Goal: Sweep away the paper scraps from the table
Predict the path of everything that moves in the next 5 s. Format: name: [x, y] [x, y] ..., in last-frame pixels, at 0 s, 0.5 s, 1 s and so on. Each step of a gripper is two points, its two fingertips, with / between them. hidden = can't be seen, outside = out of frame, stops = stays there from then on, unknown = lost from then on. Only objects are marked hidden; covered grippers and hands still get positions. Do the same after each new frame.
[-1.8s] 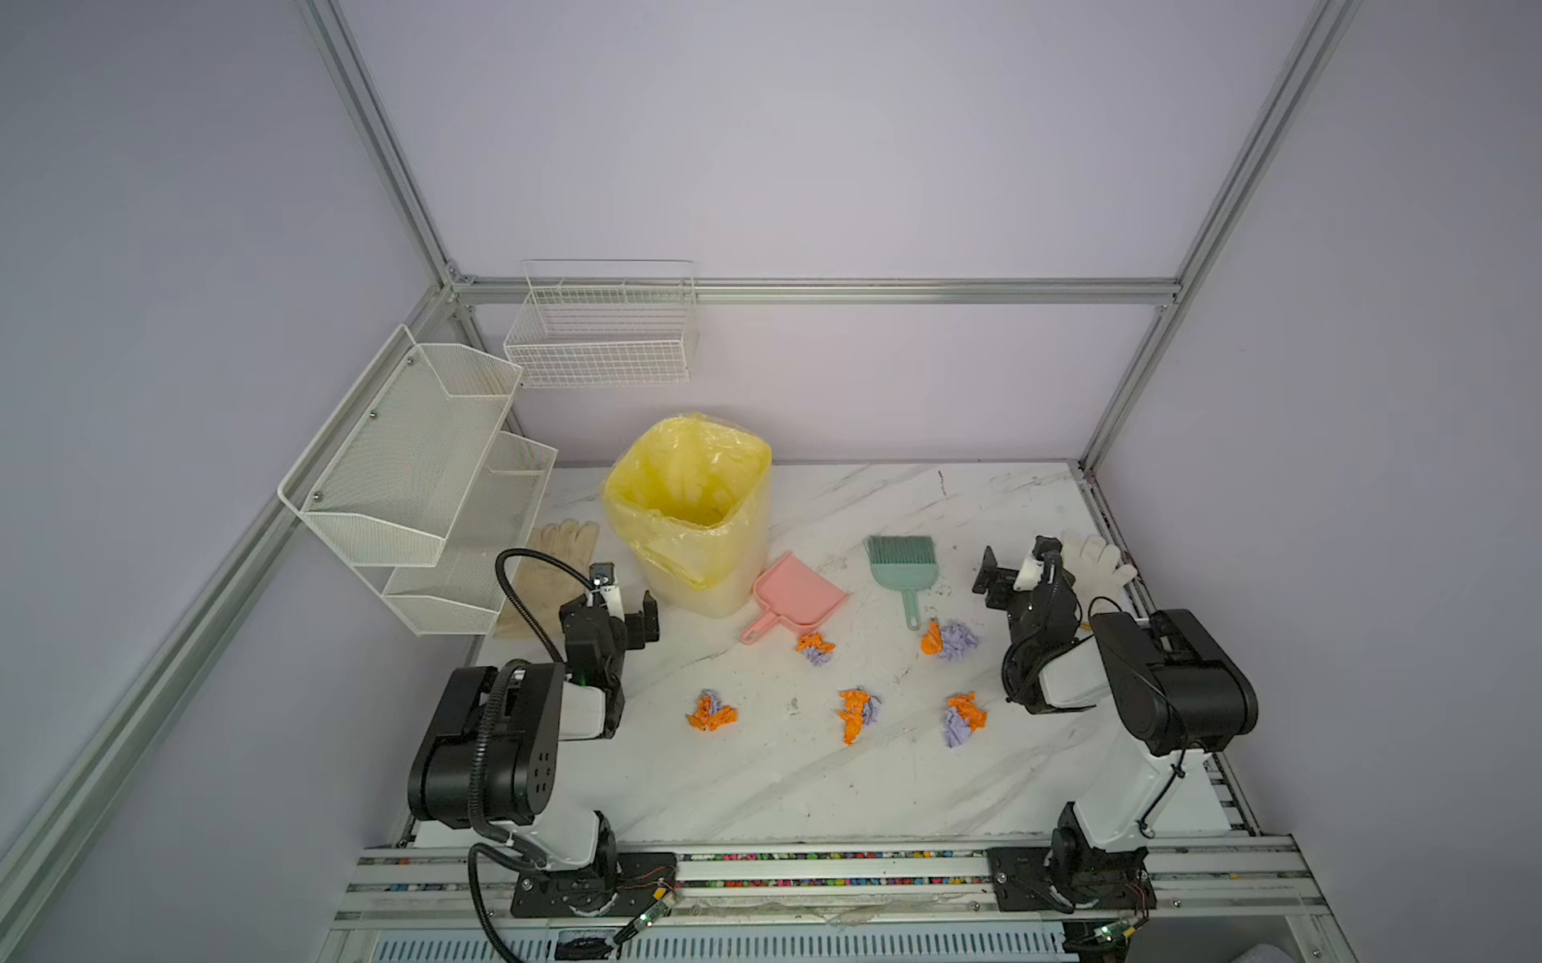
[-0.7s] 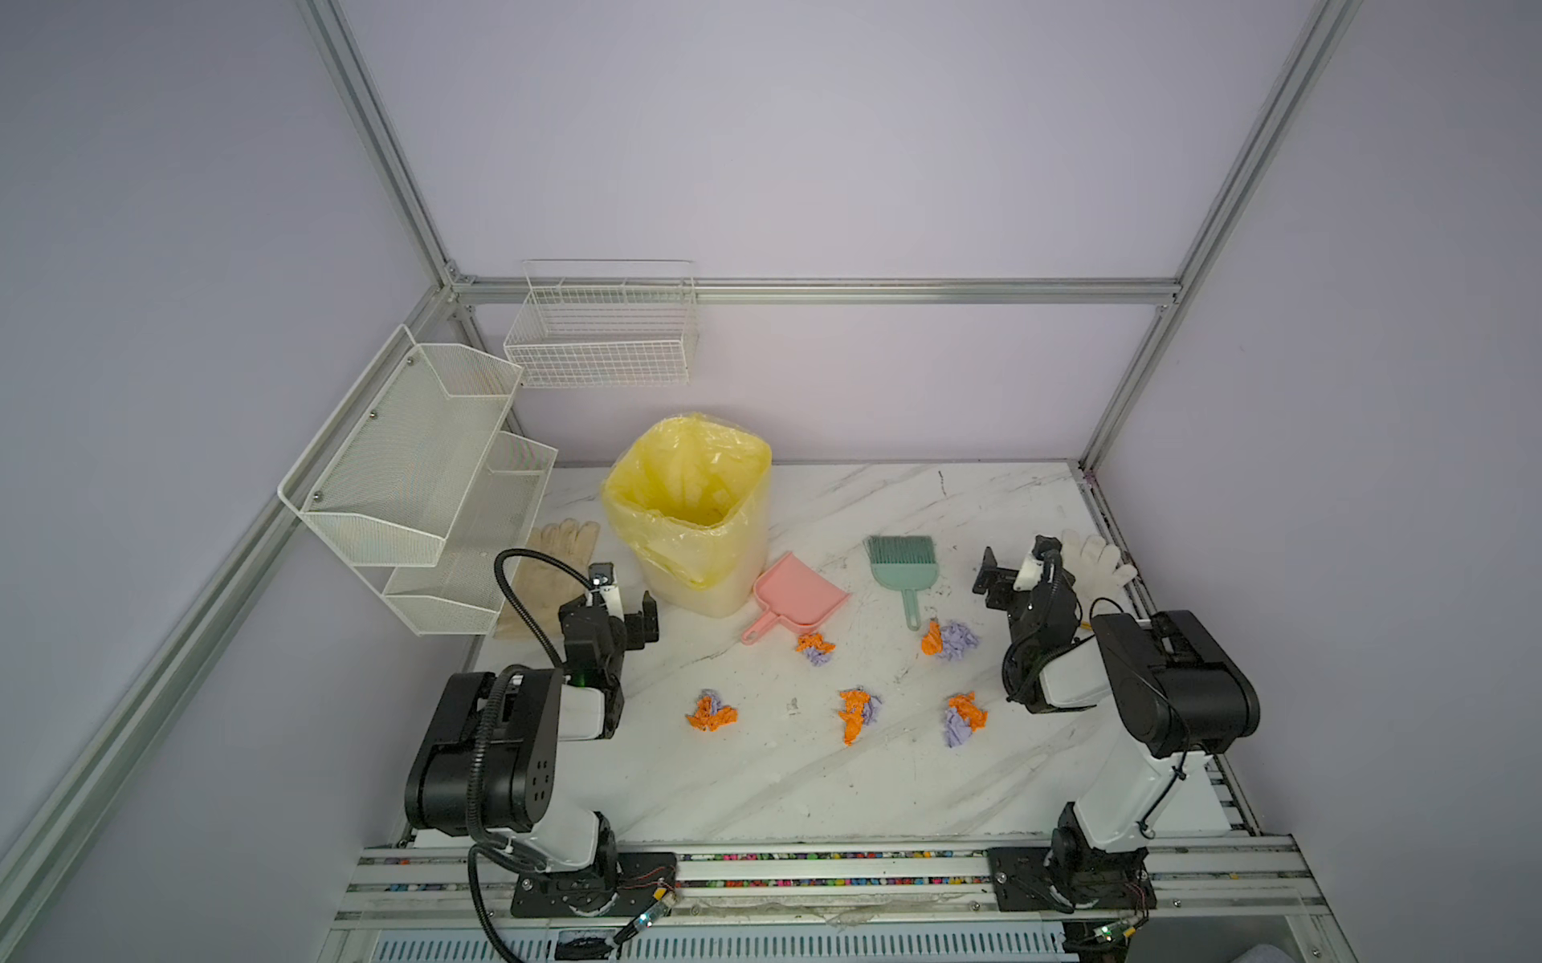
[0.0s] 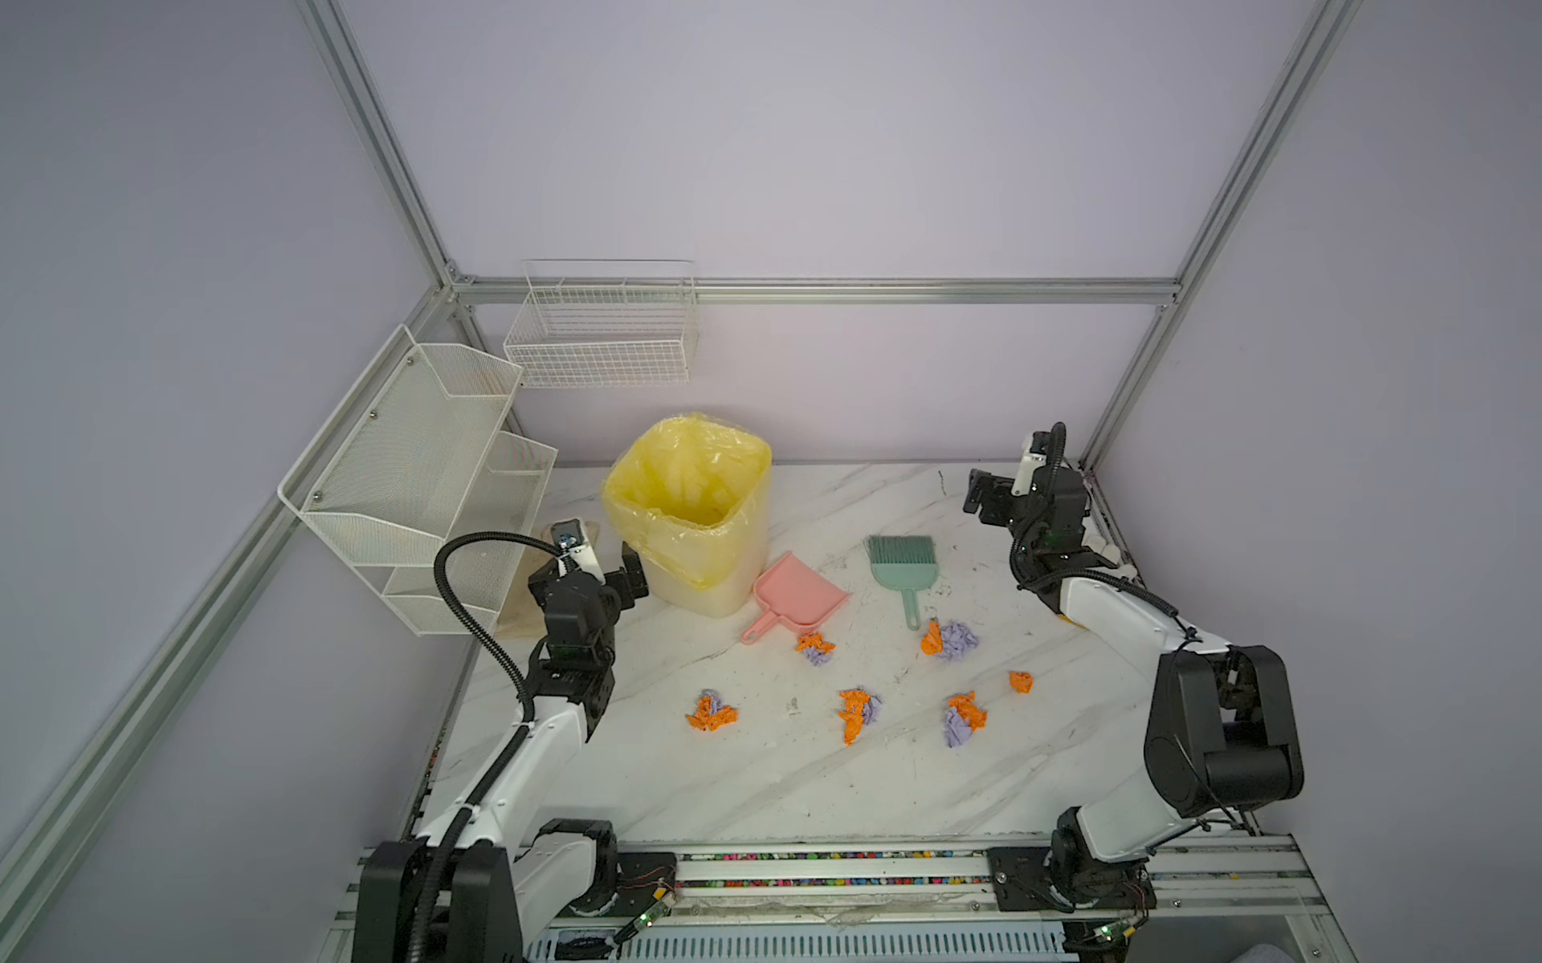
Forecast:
green hand brush: [903, 571] [903, 571] [903, 571] [903, 571] [903, 571] [903, 571] [903, 571] [905, 571] [906, 571] [901, 567] [895, 540]
robot's left gripper: [558, 559]/[623, 545] [638, 516]/[710, 512] [839, 493]/[907, 510] [854, 505]/[910, 513] [849, 520]/[901, 521] [856, 528]/[907, 526] [861, 536]/[902, 534] [863, 547]/[894, 545] [867, 545]/[888, 543] [878, 542]/[879, 542] [869, 495]/[870, 494]
robot's right gripper: [973, 472]/[1029, 481] [973, 494]/[1029, 506] [969, 509]/[1020, 528] [984, 500]/[1032, 526] [984, 503]/[1030, 529] [983, 504]/[1030, 530] [980, 516]/[1027, 540] [979, 518]/[1027, 542] [977, 529]/[1025, 553] [975, 529]/[1022, 552] [961, 538]/[1006, 559]

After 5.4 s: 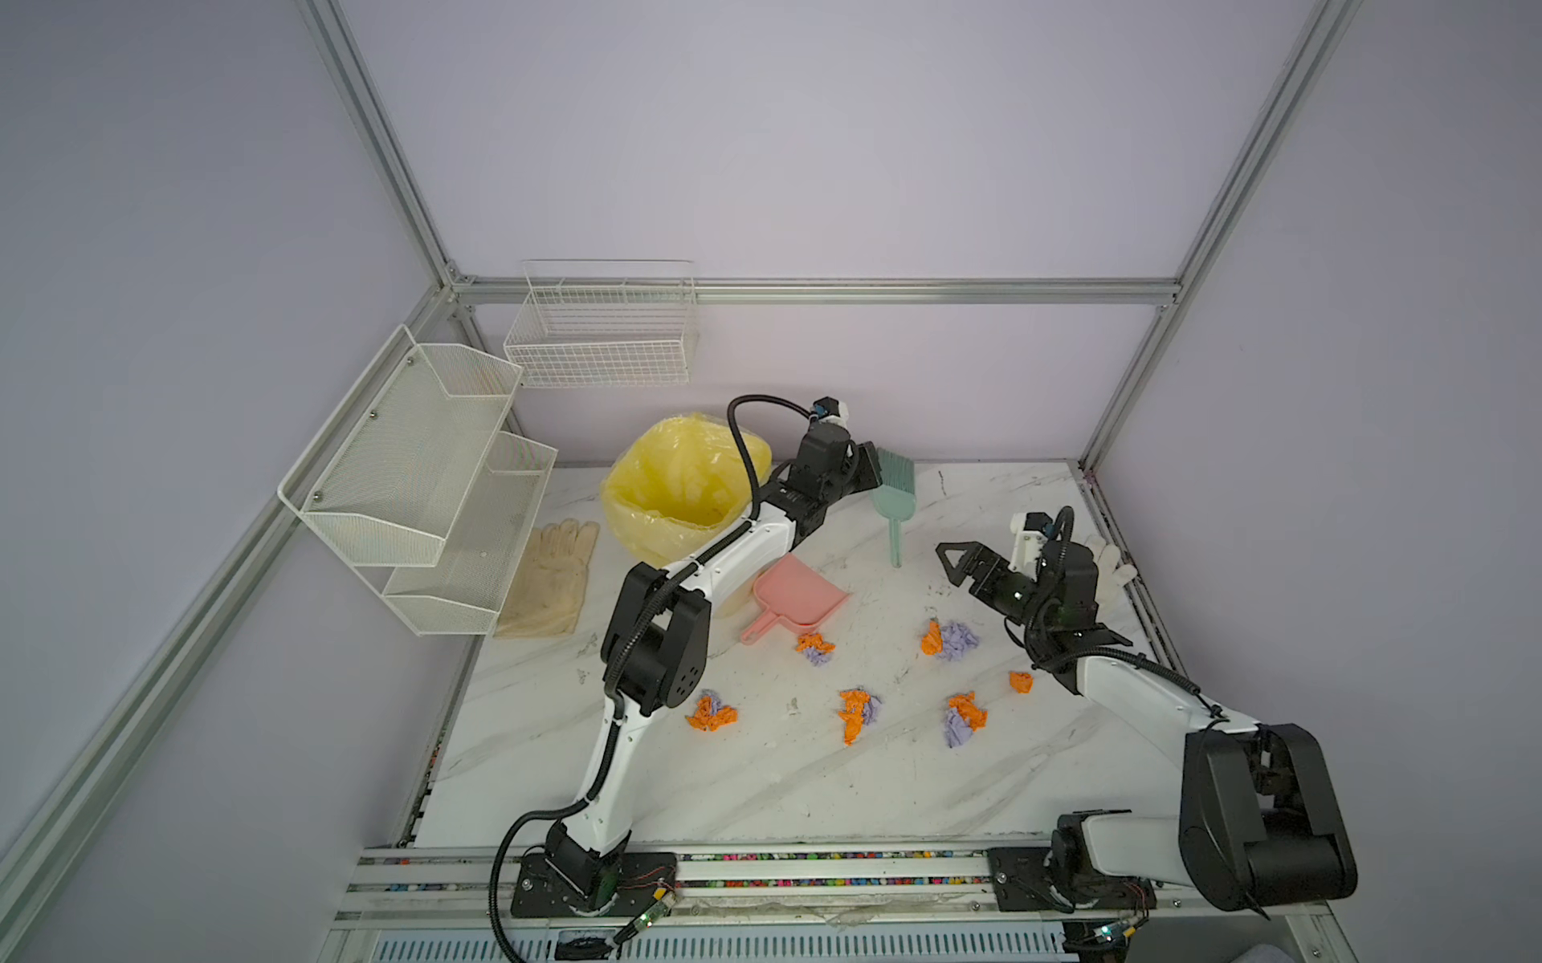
green hand brush: [891, 494] [894, 474] [894, 467] [890, 463] [889, 467] [891, 464] [896, 459] [899, 460] [899, 461] [906, 466] [923, 467]
small orange paper scrap: [851, 727] [831, 729] [812, 729] stops
robot's left gripper: [876, 454]/[877, 454] [879, 432]/[880, 432] [882, 421]/[883, 421] [882, 423]/[883, 422] [881, 423]/[881, 423] [880, 422]/[881, 421] [882, 415]/[883, 414] [886, 417]/[886, 416] [884, 416]/[884, 416] [877, 422]/[878, 421] [855, 432]/[889, 408]
robot's right gripper: [939, 548]/[971, 569] [936, 549]/[937, 577] [904, 558]/[896, 589] [909, 524]/[894, 552] [905, 516]/[887, 543] [910, 520]/[893, 545] [909, 508]/[892, 530] [915, 506]/[901, 522] [916, 505]/[906, 515] [918, 502]/[915, 505] [955, 509]/[951, 512]

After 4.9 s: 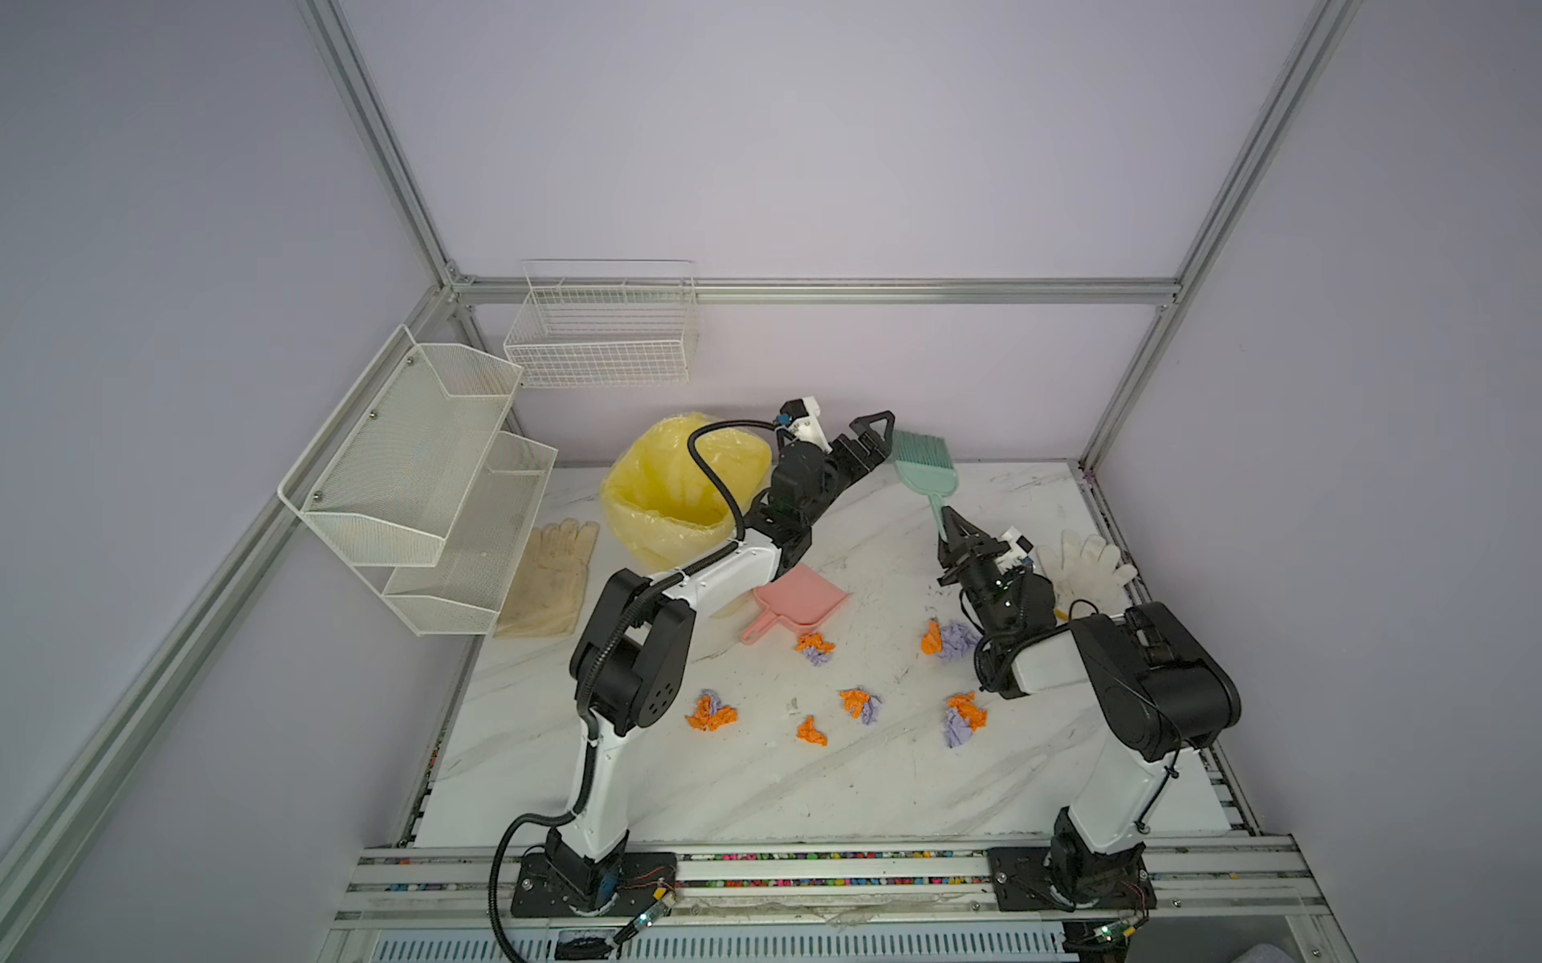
green hand brush: [925, 472] [912, 444] [939, 457] [963, 473] [961, 477] [959, 477] [957, 479] [954, 481] [939, 490] [910, 535] [845, 605]
pink dustpan: [795, 597] [795, 597] [795, 597] [795, 597] [795, 597] [795, 597] [797, 597] [799, 596] [807, 576] [789, 566] [776, 561]
robot's left gripper: [859, 439]/[891, 414] [811, 422]/[861, 410] [763, 557]/[826, 574] [735, 650]/[789, 679] [734, 620]/[783, 654] [743, 626]/[773, 649] [749, 627]/[774, 646] [755, 637]/[765, 644] [768, 622]/[778, 629] [736, 611]/[746, 619] [707, 614]/[718, 623]
robot's right gripper: [945, 509]/[941, 513] [944, 479]/[943, 482] [981, 471]/[986, 474] [985, 495]/[990, 497] [983, 498]/[987, 500] [981, 498]/[986, 500] [981, 498]/[985, 500] [979, 500]/[984, 502] [972, 505]/[976, 507] [958, 545]/[962, 546] [872, 604]/[875, 605]

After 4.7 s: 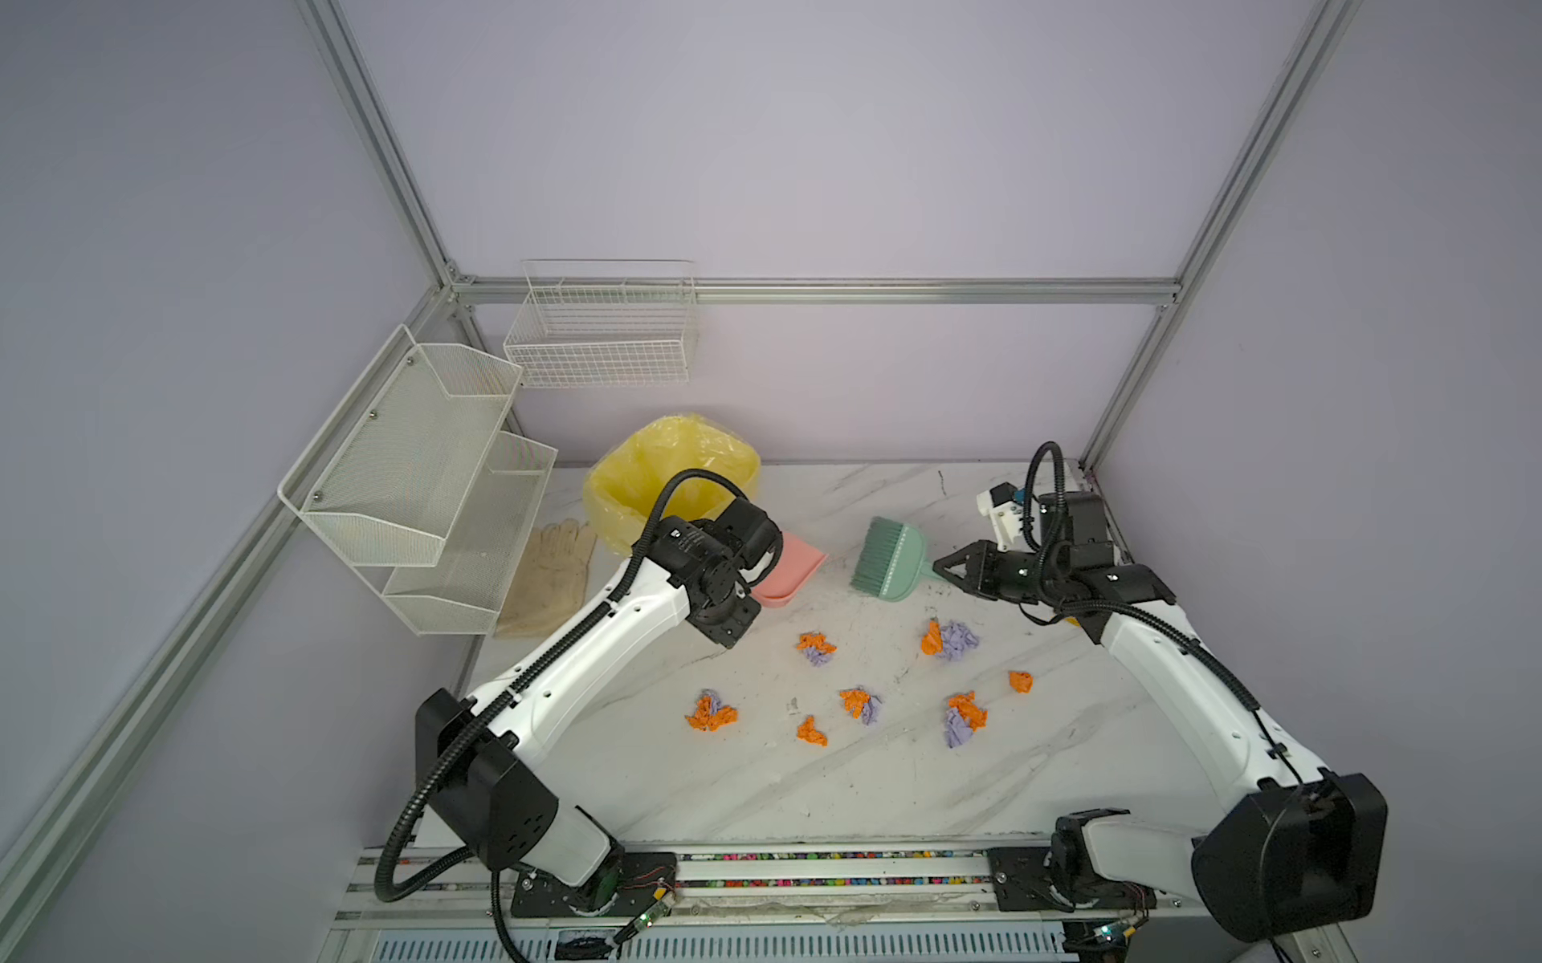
green hand brush: [896, 561] [810, 635] [747, 682] [725, 693] [771, 675] [834, 662] [810, 690] [823, 688] [862, 656] [907, 612] [935, 583]
pink dustpan: [773, 568] [777, 556] [784, 547] [789, 543] [793, 542] [800, 539] [810, 543] [811, 546] [810, 552] [810, 598] [812, 655]
orange and purple paper scrap: [711, 710] [711, 710] hidden hidden hidden [783, 710] hidden hidden hidden hidden [871, 660]
orange and purple paper scrap: [814, 645] [814, 645] hidden hidden hidden hidden [819, 648] [822, 642] [830, 631] [850, 627] [867, 628]
small orange paper scrap: [812, 729] [812, 729] [812, 729] [812, 729] [812, 729] [812, 729] [812, 729] hidden [870, 691] stops
robot's left gripper: [713, 614]/[724, 622] [713, 614]/[723, 622] [732, 595]/[743, 603] [733, 594]/[745, 602] [736, 594]/[747, 601] [744, 593]/[755, 600] [758, 599]/[769, 607] [753, 599]/[764, 607] [751, 604]/[761, 612] [742, 642]/[752, 651] [744, 695]/[754, 704]
robot's right gripper: [934, 567]/[937, 568] [837, 634]/[840, 635] [787, 664]/[791, 665] [749, 685]/[753, 686] [795, 672]/[800, 673] [862, 655]/[867, 656] [849, 660]/[853, 661] [847, 692]/[851, 692] [895, 655]/[900, 655] [942, 597]/[947, 597] [957, 579]/[963, 579]

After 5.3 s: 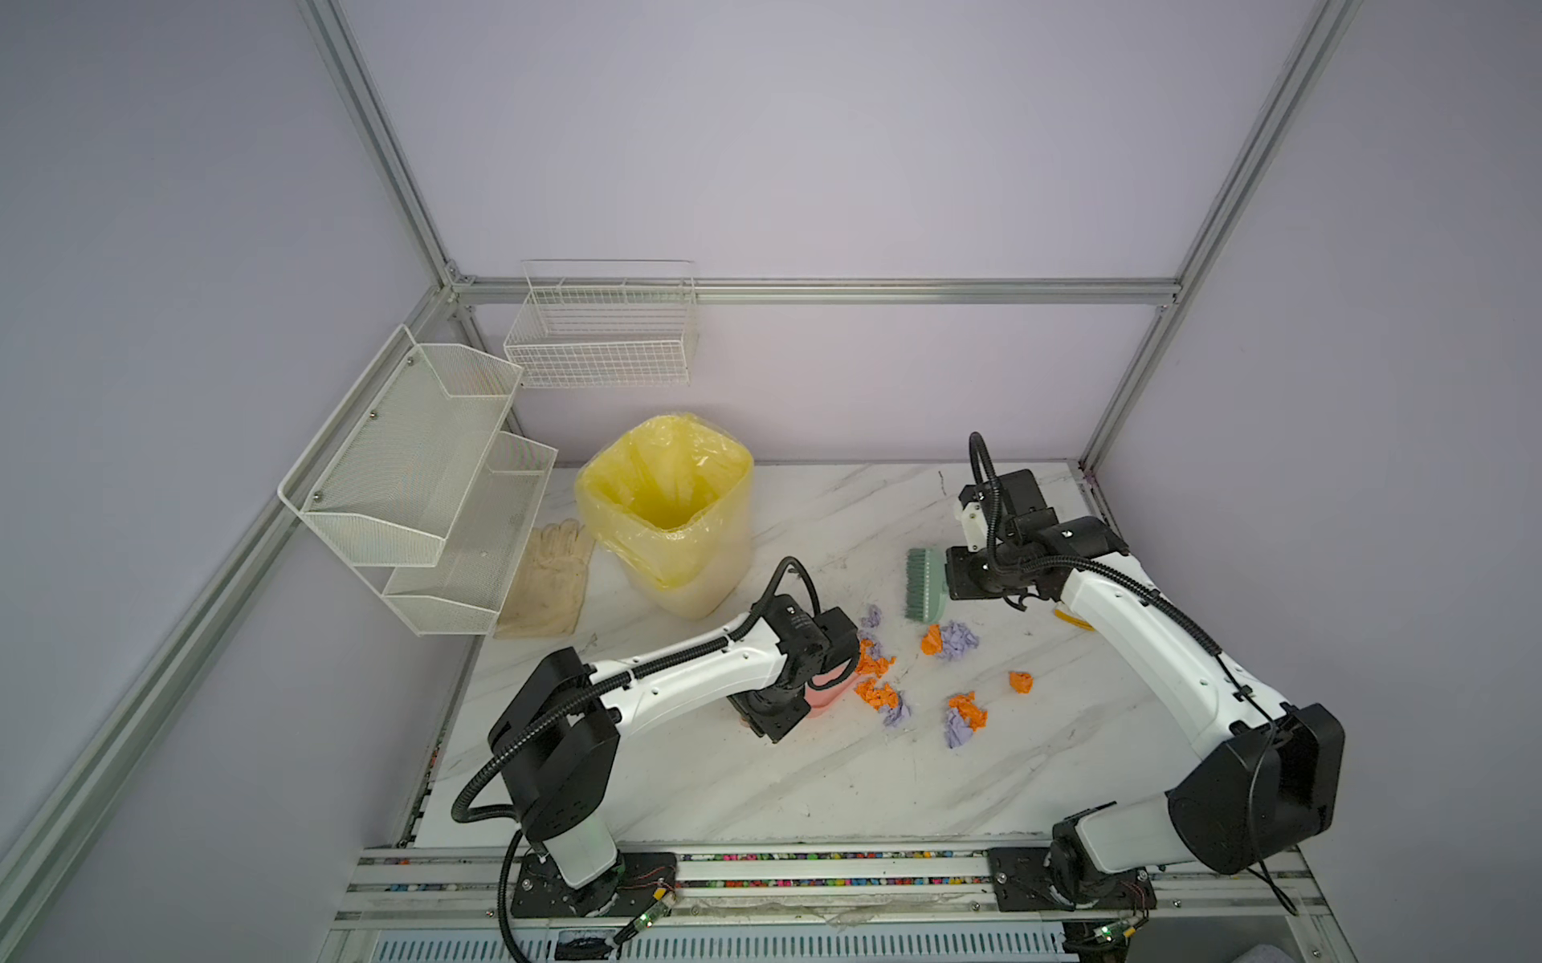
green hand brush: [932, 583] [916, 589] [877, 612] [851, 604] [884, 575] [884, 589] [853, 619] [877, 603] [871, 624] [853, 609] [915, 529]
pink dustpan: [817, 677] [823, 689] [824, 691] [824, 677] [817, 672] [819, 674] [819, 674] [819, 674] [819, 674] [819, 672] [831, 639]
orange and purple paper scrap: [872, 660] [874, 664] [872, 664] [848, 677] [860, 662] [860, 662] [849, 669] [847, 670] [841, 676] [834, 680] [844, 652]
robot's right gripper: [947, 581]/[952, 581] [927, 588]/[933, 588] [890, 610]/[895, 608] [869, 611]/[875, 610] [901, 578]/[908, 577] [893, 592]/[899, 590] [859, 625]/[864, 623] [900, 609]/[906, 608] [882, 629]/[888, 628] [876, 613]/[882, 613] [938, 538]/[944, 538]

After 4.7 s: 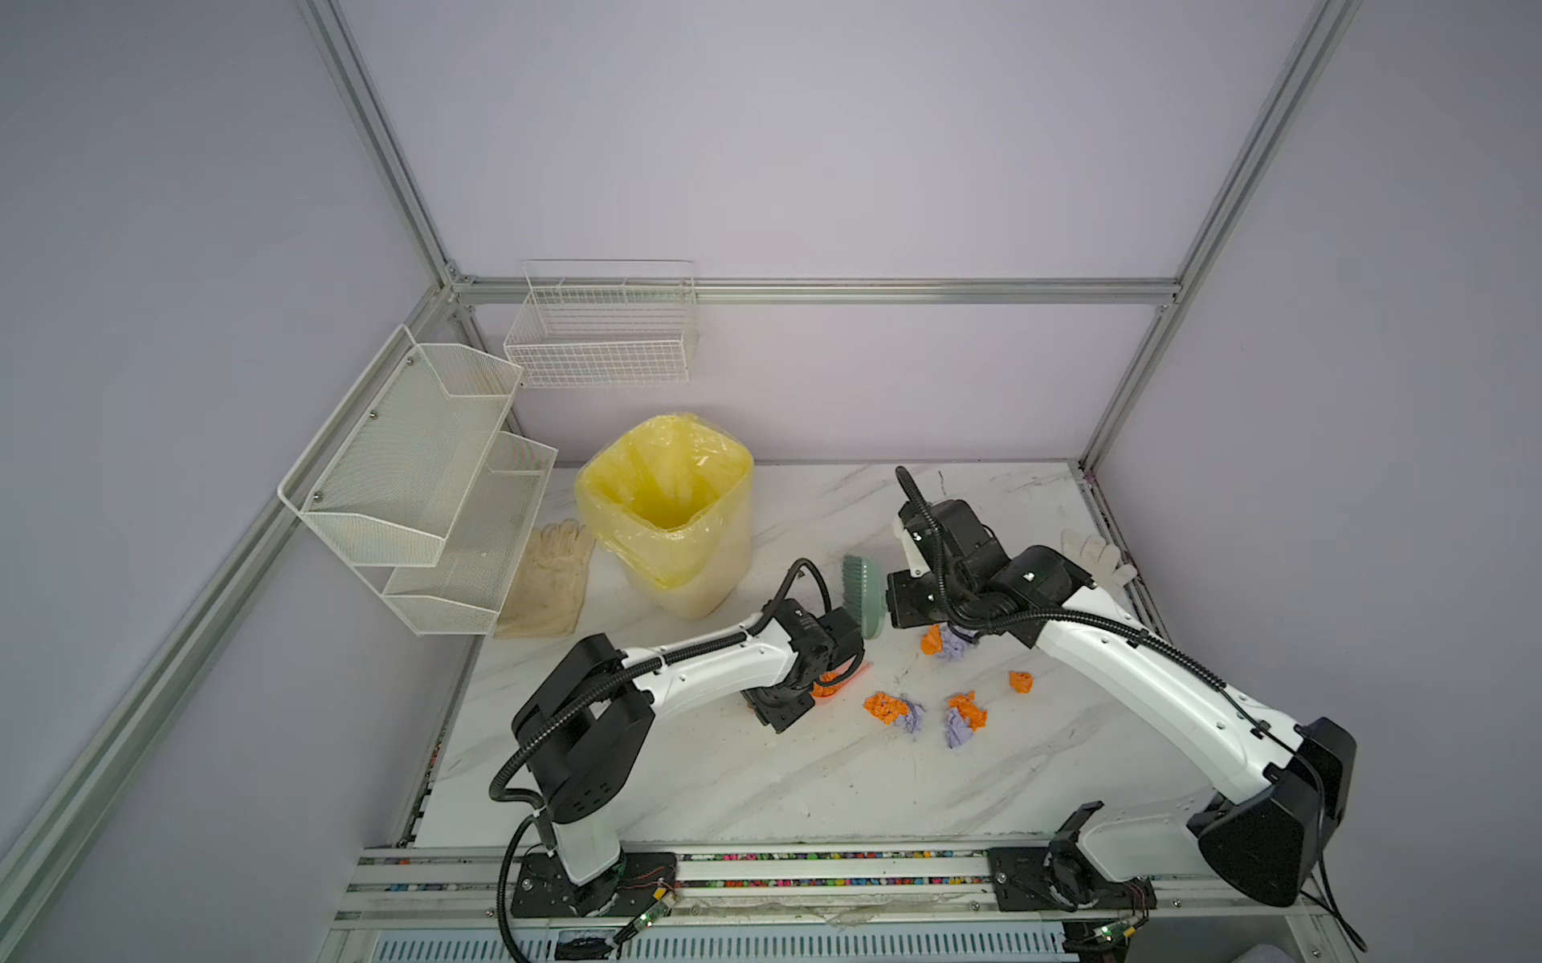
green hand brush: [867, 595] [947, 486] [944, 527] [939, 554] [936, 556] [932, 559] [930, 561] [933, 557] [936, 549] stops
pink dustpan: [819, 669] [838, 619] [840, 545] [813, 465] [730, 412] [658, 404] [619, 414] [621, 418] [631, 411] [637, 415] [646, 435]
orange and purple paper scrap: [834, 677] [851, 636] [856, 567] [826, 487] [745, 434] [653, 416] [610, 421] hidden hidden hidden hidden
orange and purple paper scrap: hidden hidden hidden hidden hidden hidden [613, 416] hidden [711, 455] hidden hidden
robot's left gripper: [757, 698]/[764, 708] [774, 662]/[783, 673] [779, 602]/[788, 612] [755, 525]/[766, 533] [699, 489]/[712, 495] [617, 484]/[630, 492] [570, 487]/[577, 498] [571, 469]/[575, 481] [576, 440]/[578, 453] [558, 450]/[560, 464] [573, 462]/[574, 476]
robot's right gripper: [889, 598]/[895, 597] [965, 498]/[971, 498] [965, 548]/[971, 549] [957, 561]/[963, 562] [957, 562]/[963, 563] [953, 568]/[959, 569] [949, 567]/[955, 568] [954, 562]/[960, 563] [958, 559]/[963, 560] stops

